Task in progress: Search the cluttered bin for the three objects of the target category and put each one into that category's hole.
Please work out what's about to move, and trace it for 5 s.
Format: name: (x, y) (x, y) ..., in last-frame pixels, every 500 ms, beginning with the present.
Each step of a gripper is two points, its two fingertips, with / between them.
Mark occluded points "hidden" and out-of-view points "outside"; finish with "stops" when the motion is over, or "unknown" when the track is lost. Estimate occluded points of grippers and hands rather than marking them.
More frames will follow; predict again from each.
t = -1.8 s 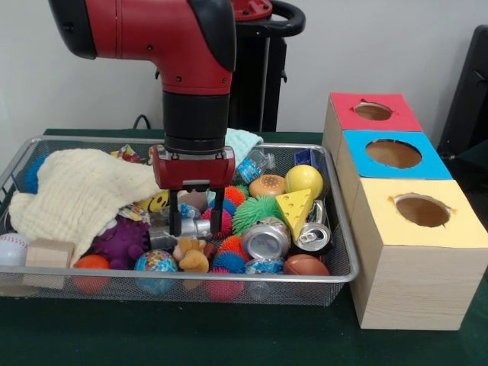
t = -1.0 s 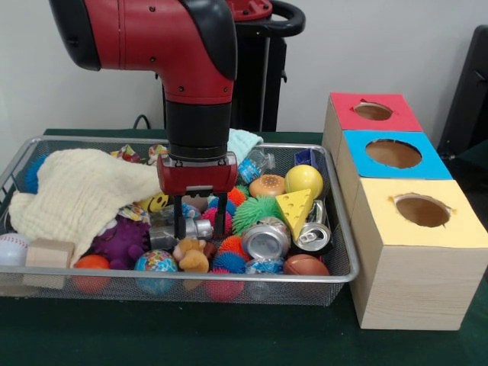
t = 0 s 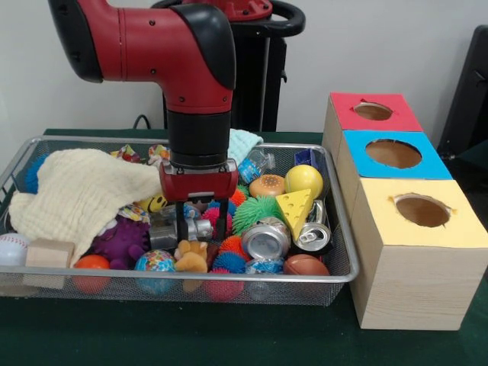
gripper: (215, 239)/(187, 242) (221, 241)/(193, 244) (219, 239)/(192, 242) (218, 244)/(190, 246) (220, 245)/(192, 247) (218, 245)/(190, 247) (213, 245)/(184, 246) (207, 248)/(178, 249) (203, 253)/(173, 254) (208, 255)/(178, 255) (206, 254)/(176, 254)

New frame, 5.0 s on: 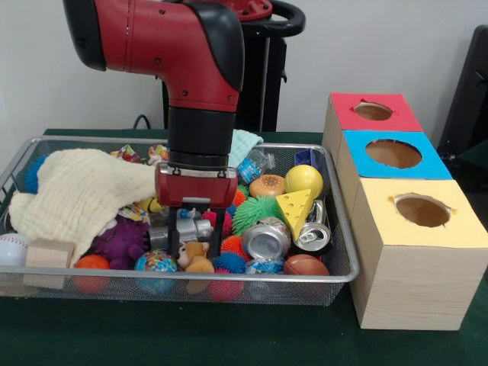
small brown plush animal: (197, 265) (193, 265) (194, 265) (196, 265) (199, 265) (205, 261) (213, 260) (209, 261) (208, 249) (191, 175) (212, 129)
blue globe ball: (156, 272) (153, 272) (155, 273) (157, 273) (160, 274) (168, 273) (170, 271) (159, 271) stops
gripper: (206, 254)/(176, 254) (192, 255)/(162, 255) (195, 256)/(165, 255) (200, 256)/(170, 257) (207, 258)/(177, 259) (218, 259)/(188, 261) (229, 262)/(202, 264) (214, 263)/(214, 263) (213, 250)/(213, 250) (197, 177)/(197, 177) (198, 123)/(198, 123)

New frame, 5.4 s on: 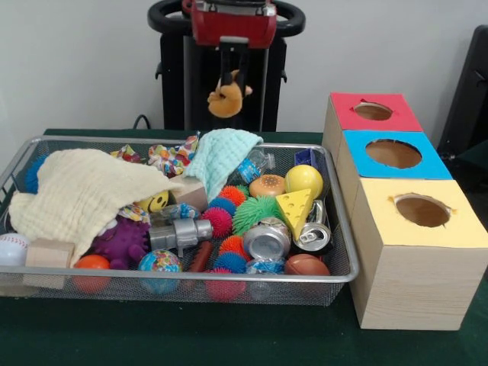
small brown plush animal: (227, 97) (253, 76) (276, 67) (310, 67) (335, 76) (343, 85) (344, 87) (342, 76) (338, 60) (352, 65) (369, 74)
gripper: (232, 94)/(232, 94) (259, 71)/(259, 71) (277, 65)/(277, 65) (311, 65)/(311, 65) (340, 79)/(340, 79) (340, 88)/(340, 88) (344, 88)/(344, 88) (339, 71)/(339, 71) (337, 57)/(337, 57) (348, 63)/(348, 63) (372, 74)/(372, 74)

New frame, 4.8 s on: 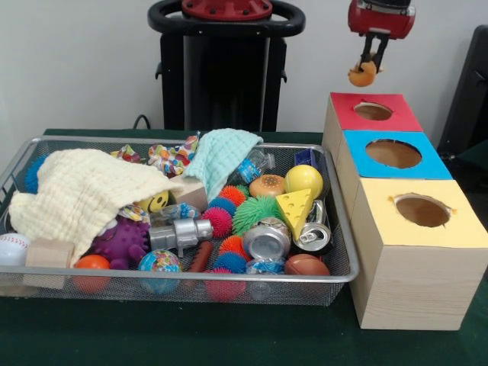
small brown plush animal: (364, 72) (382, 79) (380, 85) (382, 93) (388, 101) (391, 104) (378, 107) (364, 109) (361, 110) (369, 105) (369, 98)
gripper: (361, 70)/(361, 70) (379, 78)/(379, 78) (379, 84)/(379, 84) (379, 91)/(379, 91) (386, 100)/(386, 100) (391, 103)/(391, 103) (379, 105)/(379, 105) (358, 108)/(358, 108) (358, 108)/(358, 108) (364, 106)/(364, 106) (369, 95)/(369, 95)

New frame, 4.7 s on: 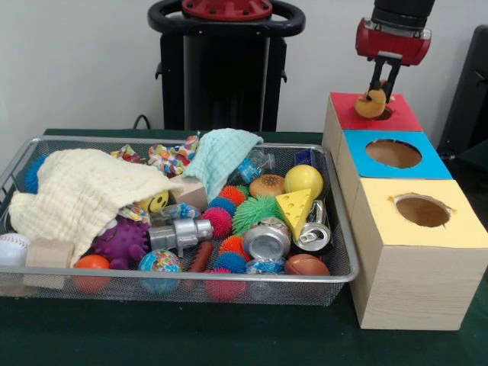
gripper: (370, 100)/(370, 100) (365, 94)/(365, 94) (371, 95)/(353, 91) (373, 95)/(350, 90) (375, 94)/(351, 90) (382, 86)/(357, 82) (383, 77)/(357, 73) (375, 75)/(366, 73) (374, 73)/(374, 73) (364, 81)/(364, 81) (354, 92)/(354, 92)

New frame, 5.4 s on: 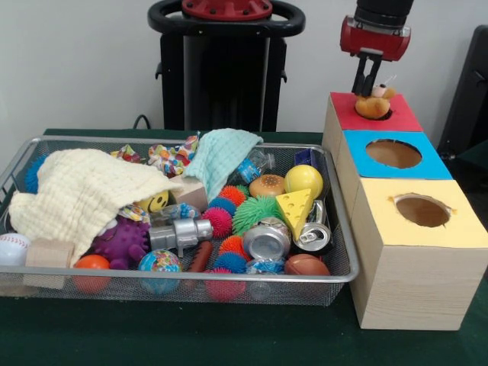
small brown plush animal: (374, 103) (377, 102) (376, 103) (377, 104) (380, 107) (382, 109) hidden hidden hidden hidden hidden
gripper: (355, 93)/(355, 93) (357, 90)/(357, 90) (360, 89)/(360, 89) (365, 91)/(365, 91) (364, 99)/(364, 99) (364, 115)/(364, 115) (368, 121)/(368, 121) (376, 106)/(376, 106) (371, 77)/(371, 77) (364, 59)/(364, 59) (312, 61)/(312, 61)

